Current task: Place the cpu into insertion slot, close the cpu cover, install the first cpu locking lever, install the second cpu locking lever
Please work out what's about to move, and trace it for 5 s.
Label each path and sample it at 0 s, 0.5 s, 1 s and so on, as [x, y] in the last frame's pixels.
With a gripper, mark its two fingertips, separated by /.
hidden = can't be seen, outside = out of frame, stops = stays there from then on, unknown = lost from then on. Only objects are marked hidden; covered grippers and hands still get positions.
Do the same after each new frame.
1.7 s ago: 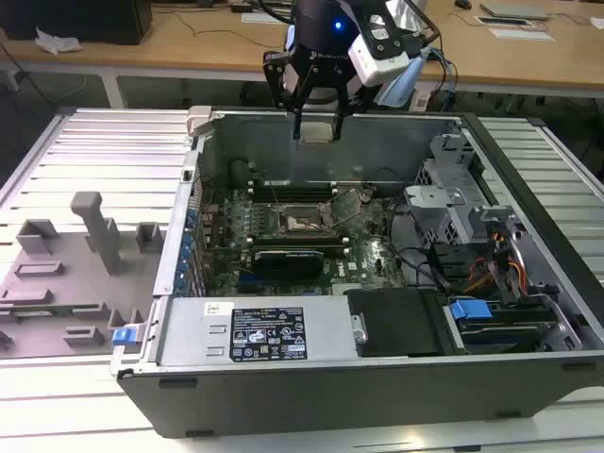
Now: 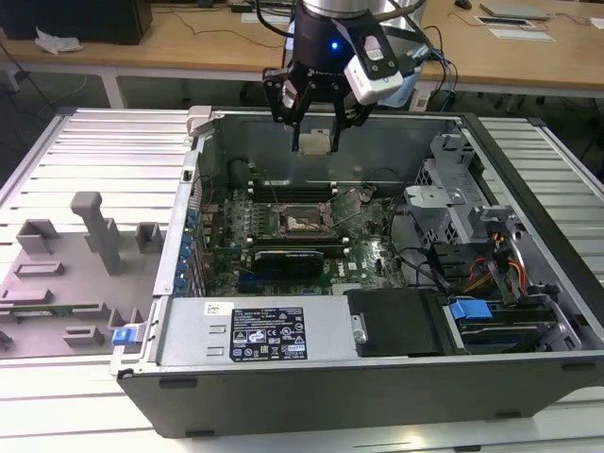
silver CPU chip: [314, 143] [314, 152] [313, 161] [312, 169] [312, 172] [312, 175] [312, 178] [312, 179] stops
gripper: [330, 149]/[298, 148] [329, 160]/[297, 159] [328, 167]/[296, 165] [326, 173]/[296, 172] [326, 178]/[295, 177] [326, 181]/[296, 178] [327, 183]/[297, 178] [328, 185]/[299, 178] [328, 188]/[301, 178] stops

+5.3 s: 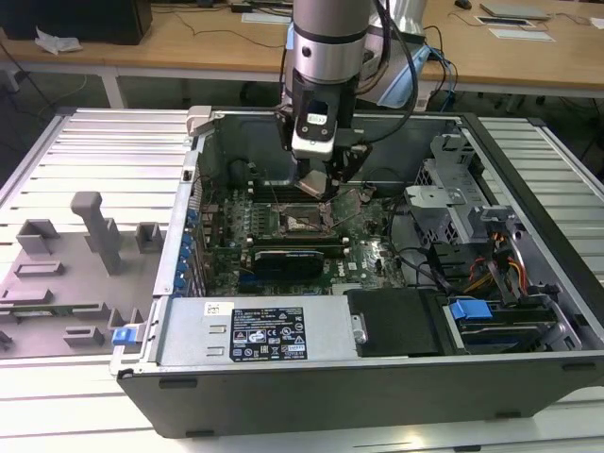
silver CPU chip: [313, 184] [314, 185] [314, 187] [315, 188] [316, 190] [316, 192] [316, 194] [315, 197] [315, 199] [314, 201] [310, 204]
gripper: [329, 193]/[305, 179] [328, 195]/[307, 179] [328, 198]/[309, 181] [327, 200]/[312, 182] [326, 202]/[314, 183] [325, 205]/[316, 185] [323, 207]/[318, 186] [321, 210]/[318, 190] [322, 210]/[319, 190] [316, 214]/[313, 194] [312, 216]/[309, 196]

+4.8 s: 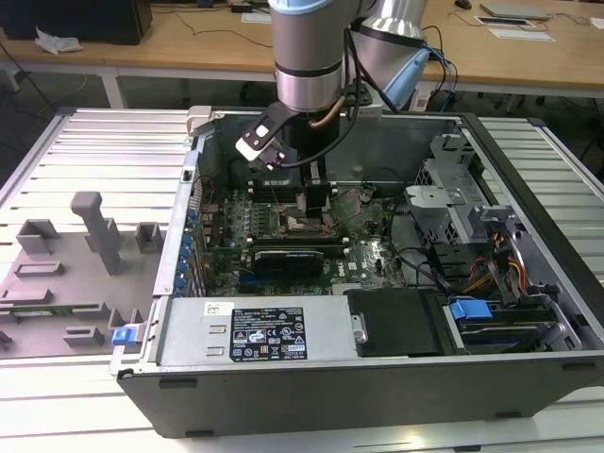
silver CPU chip: [311, 203] [307, 206] [305, 209] [303, 212] stops
gripper: [314, 215]/[311, 195] [308, 217]/[306, 197] [305, 219]/[302, 200] [304, 223]/[301, 204] [303, 226]/[302, 207] [303, 228]/[301, 208] [303, 228]/[301, 209] [302, 229]/[301, 210] [303, 230]/[301, 208] stops

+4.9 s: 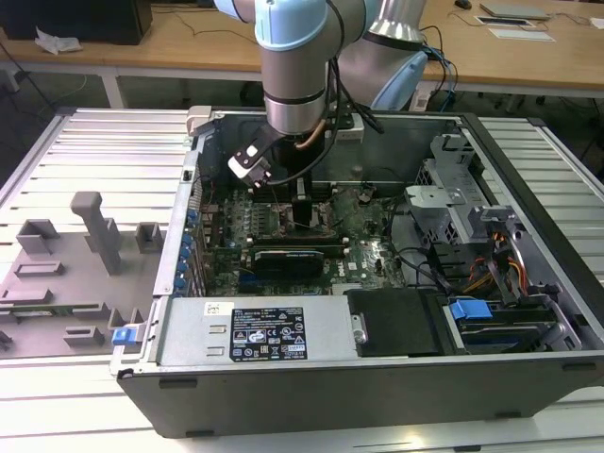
gripper: [303, 228]/[301, 206] [303, 227]/[301, 205] [302, 223]/[302, 212] [302, 217]/[302, 217] [302, 217]/[302, 217] [302, 217]/[302, 216] [303, 210]/[303, 209] [304, 203]/[304, 202] [301, 203]/[301, 203] [300, 203]/[300, 203] [306, 203]/[306, 203]

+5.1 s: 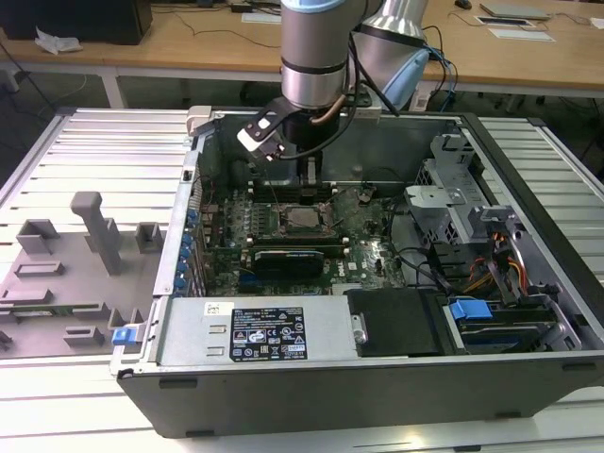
gripper: [306, 203]/[306, 203] [307, 199]/[307, 198] [307, 195]/[307, 194] [307, 195]/[307, 194] [307, 195]/[307, 194] [307, 194]/[307, 194] [308, 192]/[308, 192] [310, 192]/[310, 191] [322, 192]/[322, 191] [323, 190]/[323, 189] [329, 190]/[329, 189]

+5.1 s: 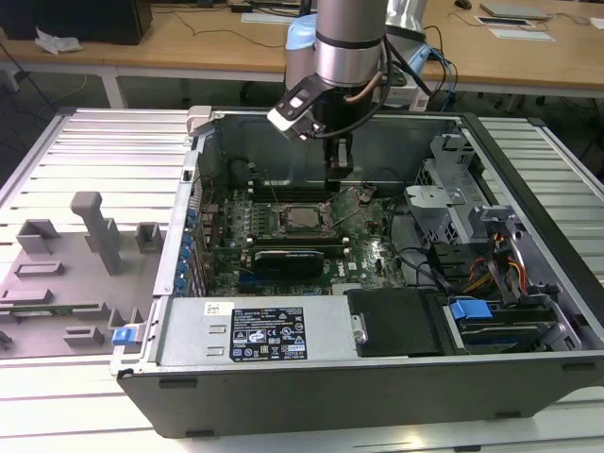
metal CPU socket cover: [344, 207] [344, 207] [344, 207] [344, 207] [344, 207] [344, 207] [342, 206] [340, 205] [336, 203] [333, 202] [329, 201]
gripper: [332, 190]/[332, 189] [345, 190]/[345, 189] [363, 190]/[363, 190] [368, 192]/[368, 191] [370, 196]/[370, 196] [369, 200]/[369, 200] [366, 200]/[366, 200] [358, 200]/[358, 200] [355, 200]/[355, 200] [347, 200]/[347, 200] [338, 200]/[338, 199]

